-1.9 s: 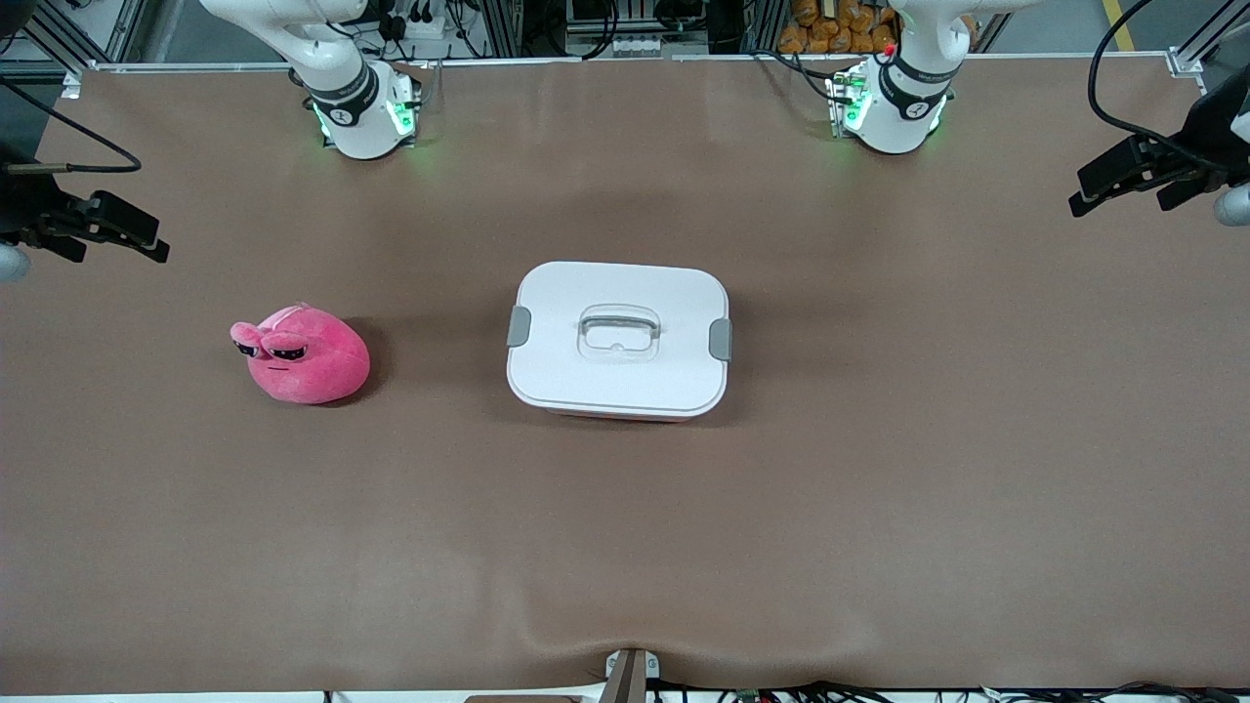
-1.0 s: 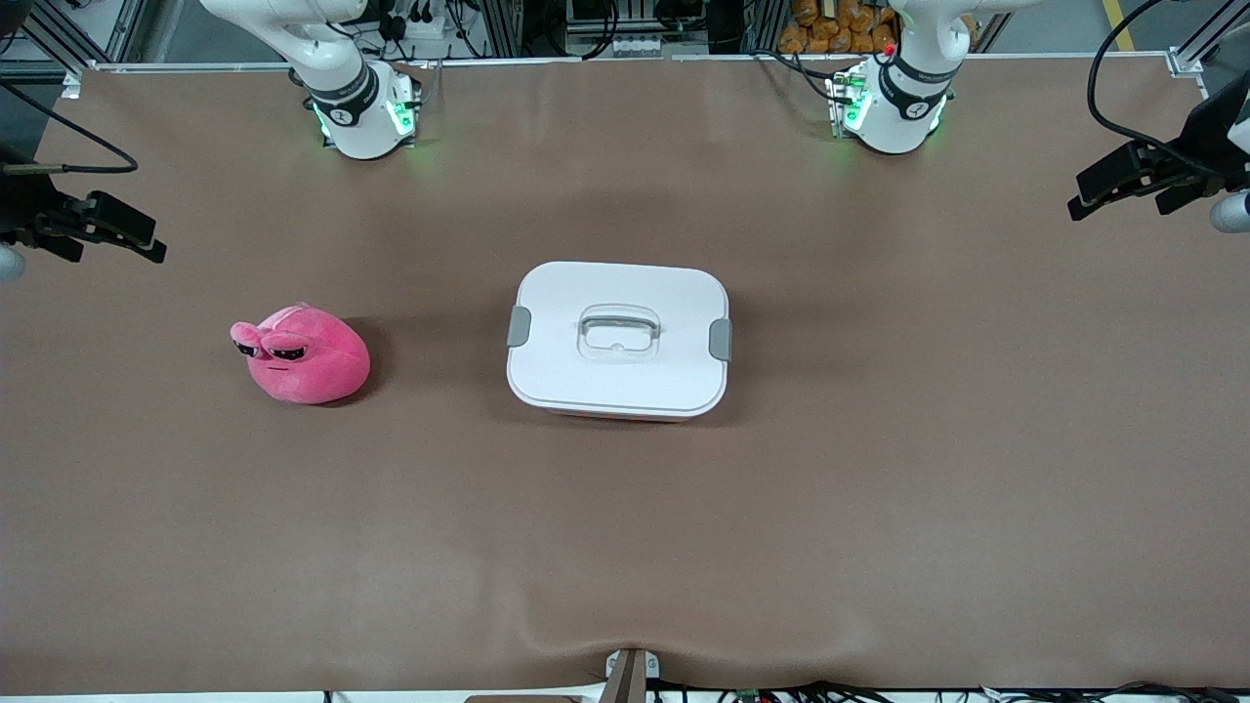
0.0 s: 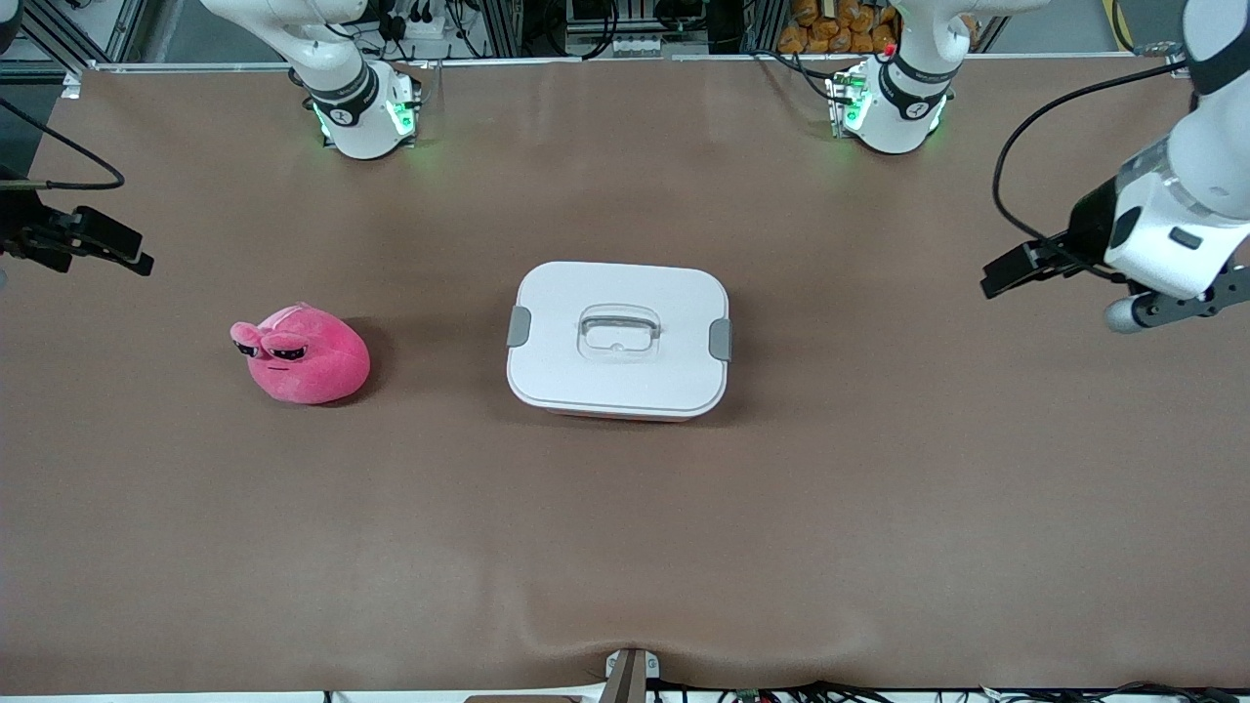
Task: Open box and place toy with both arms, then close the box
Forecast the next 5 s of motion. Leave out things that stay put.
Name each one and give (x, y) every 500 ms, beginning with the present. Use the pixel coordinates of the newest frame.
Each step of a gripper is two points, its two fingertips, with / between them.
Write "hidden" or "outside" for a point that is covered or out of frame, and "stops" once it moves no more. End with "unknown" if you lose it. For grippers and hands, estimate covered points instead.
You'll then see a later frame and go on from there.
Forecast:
robot's left gripper: (987, 292)/(1058, 272) (920, 330)/(978, 295) (860, 346)/(904, 297) (802, 366)/(829, 307) (750, 374)/(763, 311) (704, 367)/(707, 305) (652, 356)/(654, 299) (632, 362)/(633, 307) (617, 347)/(617, 299) (616, 346)/(617, 309) (618, 343)/(618, 315)
robot's right gripper: (73, 266)/(148, 269) (97, 320)/(169, 322) (146, 342)/(216, 341) (221, 368)/(292, 358) (240, 366)/(306, 340) (251, 378)/(298, 332) (256, 375)/(290, 321) (276, 365)/(298, 310) (288, 365)/(302, 311) (286, 363)/(295, 309) (289, 345)/(291, 331)

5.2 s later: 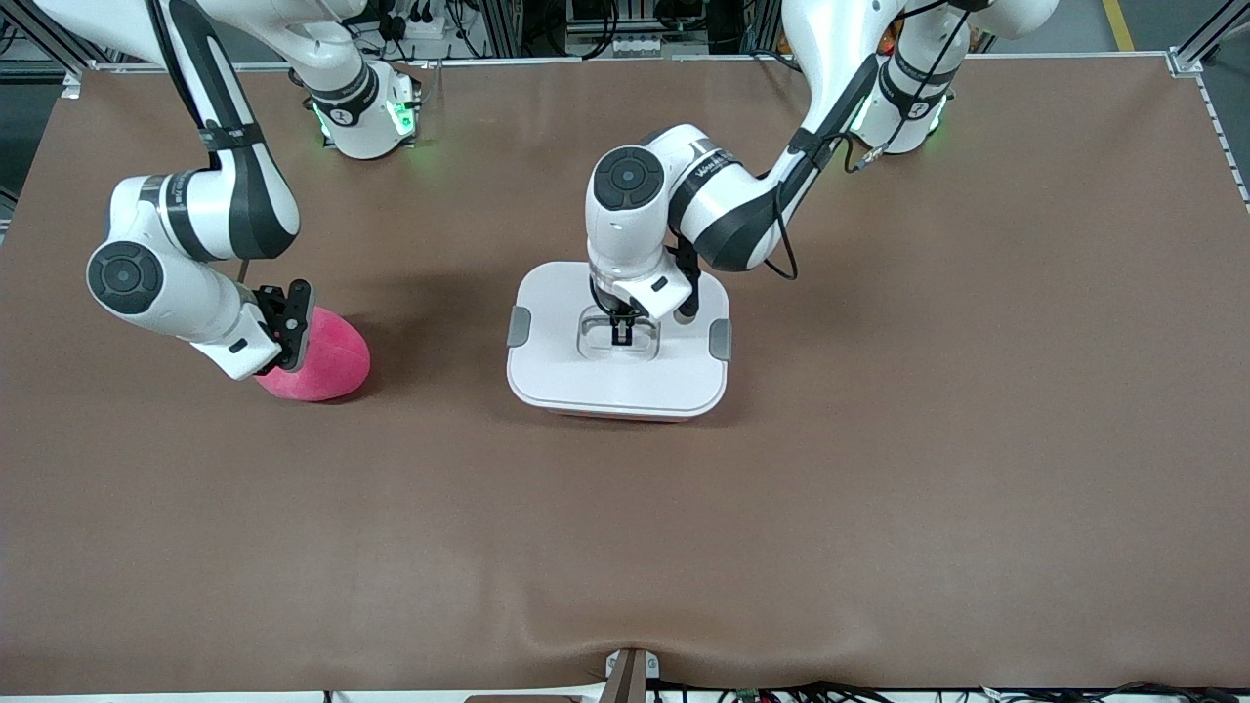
pink plush toy: (305, 353) (300, 372) (299, 378) (299, 382) (310, 383) (318, 381) (336, 372) (370, 362) (435, 347) (525, 324) (575, 309)
white box lid with grey handle: (617, 340) (617, 340) (619, 337) (620, 334) (619, 330) (621, 323) (656, 331) (734, 349) (810, 357) (871, 356) (898, 354)
robot's left gripper: (620, 340)/(620, 314) (619, 331)/(619, 312) (619, 325)/(619, 319) (619, 324)/(619, 321) (618, 324)/(618, 320) (617, 318)/(617, 314) (649, 317)/(650, 312) (735, 341)/(736, 336) (842, 359)/(842, 353) (911, 358)/(911, 353) (912, 351)/(912, 346)
robot's right gripper: (288, 344)/(289, 336) (270, 361)/(272, 354) (263, 371)/(268, 365) (265, 370)/(270, 364) (272, 366)/(278, 361) (278, 365)/(285, 360) (300, 353)/(307, 349) (332, 348)/(340, 345) (414, 335)/(422, 333) (510, 298)/(518, 298) (558, 286)/(566, 286)

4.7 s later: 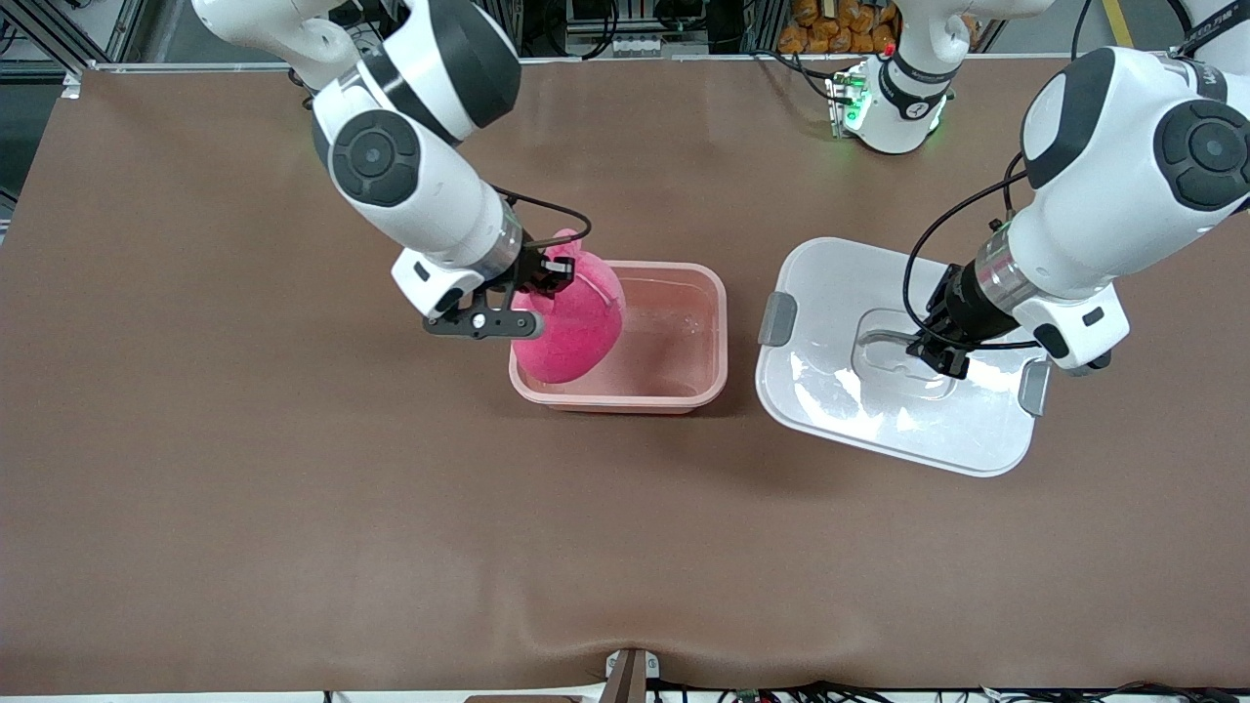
pink plush toy: (568, 312) (580, 307) (580, 311) (580, 317) (587, 326) (594, 335) (601, 341) stops
white box lid with grey handle: (900, 355) (896, 353) (894, 353) (893, 351) (892, 347) (891, 342) (890, 339) (888, 338) (887, 338) (885, 338) (868, 337)
robot's left gripper: (914, 353)/(914, 348) (912, 350)/(912, 345) (909, 349)/(909, 344) (906, 348)/(907, 343) (907, 342)/(908, 337) (900, 338)/(901, 333) stops
robot's right gripper: (541, 291)/(549, 291) (564, 285)/(572, 285) (566, 290)/(573, 290) (564, 296)/(572, 296) (566, 314)/(573, 314) (580, 330)/(587, 330) (630, 328)/(636, 328) (653, 339)/(659, 339) (642, 343)/(680, 340) (591, 355)/(648, 356) (477, 367)/(537, 372)

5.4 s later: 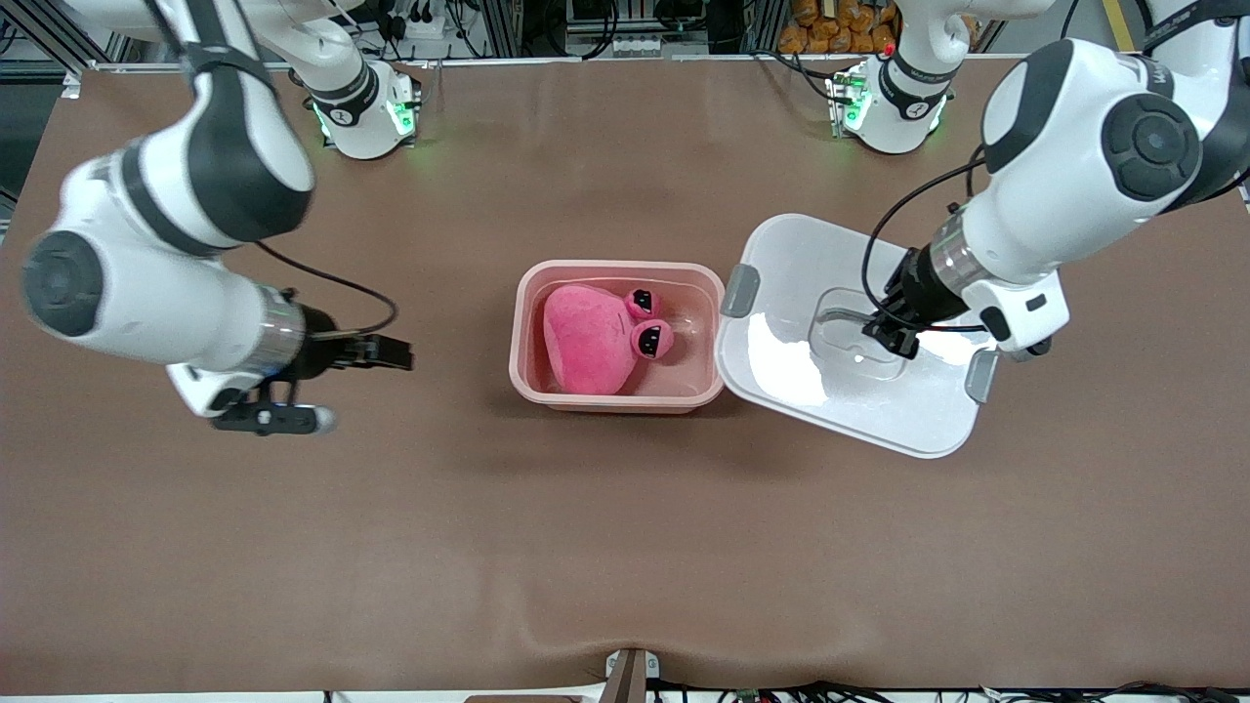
white box lid with grey handle: (855, 336) (765, 336) (705, 340) (672, 335) (642, 331) (631, 326) (623, 328) stops
robot's left gripper: (870, 333)/(871, 328) (775, 333)/(776, 328) (709, 336)/(709, 331) (668, 335)/(669, 331) (642, 323)/(643, 318) (634, 321)/(635, 317) (624, 321)/(624, 317) stops
robot's right gripper: (349, 361)/(411, 362) (229, 341)/(293, 337) (113, 309)/(183, 304) (74, 275)/(148, 269) (91, 267)/(164, 266) (84, 254)/(158, 253) (76, 242)/(153, 242) (77, 240)/(154, 241) (86, 247)/(162, 248) (80, 247)/(155, 249) (75, 252)/(151, 254)

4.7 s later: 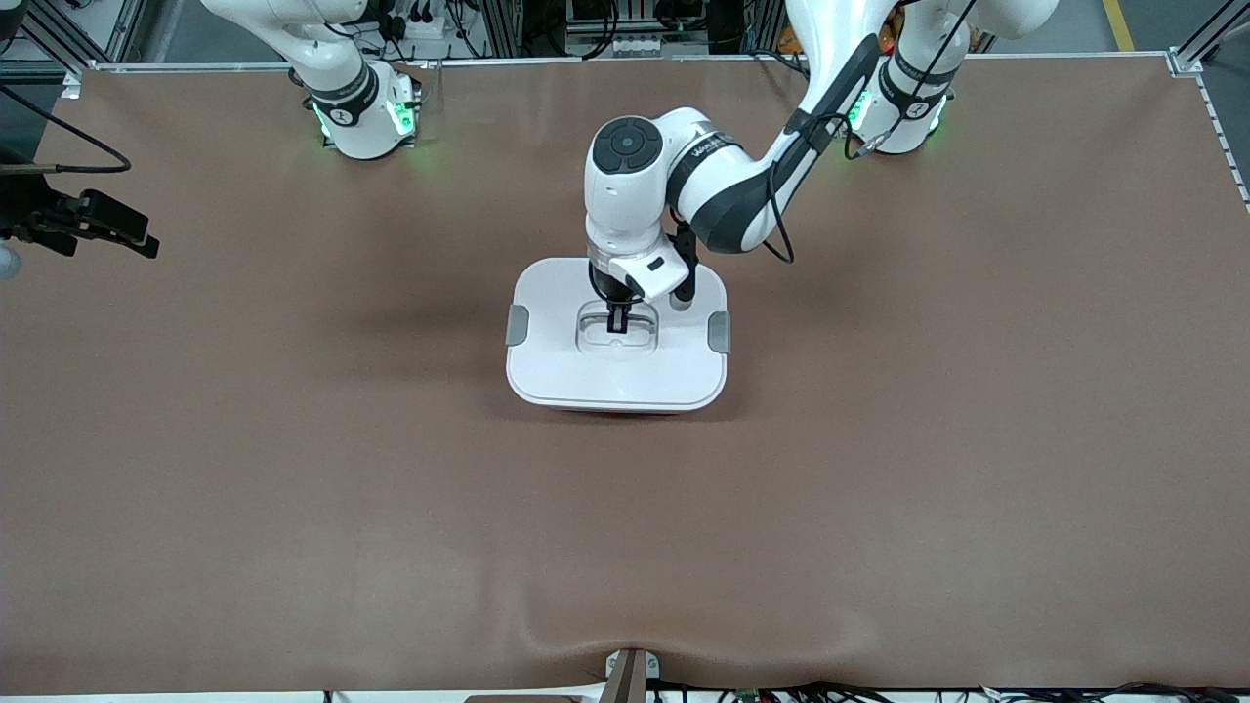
robot's left gripper: (617, 326)/(617, 322) (617, 326)/(617, 322) (616, 331)/(617, 317) (615, 346)/(619, 298) (612, 351)/(615, 301) (623, 359)/(627, 307) (668, 378)/(674, 322) (734, 386)/(749, 329) (823, 381)/(852, 323) (920, 364)/(974, 318) (1021, 349)/(1096, 322)

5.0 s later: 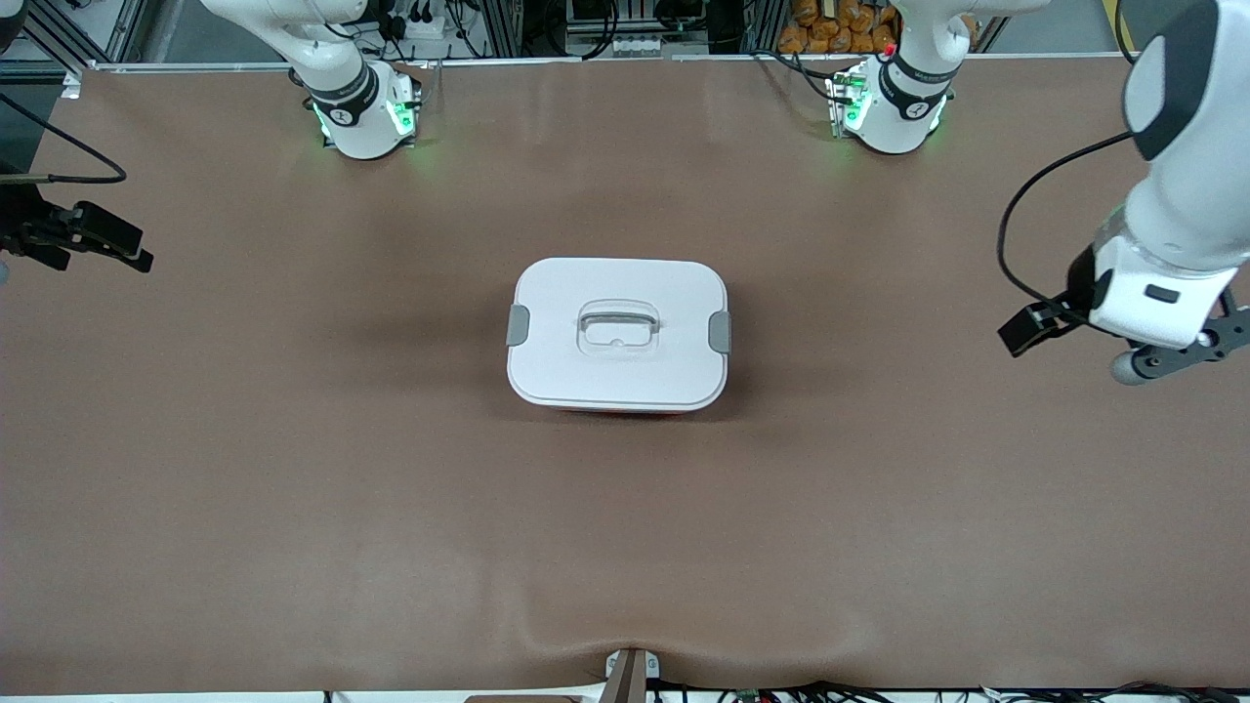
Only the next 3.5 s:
robot's left gripper: (1014, 350)/(1087, 321) (1093, 323)/(1169, 307) (1081, 247)/(1156, 231) (1057, 226)/(1132, 210) (1067, 229)/(1142, 212) (1066, 252)/(1143, 234) stops

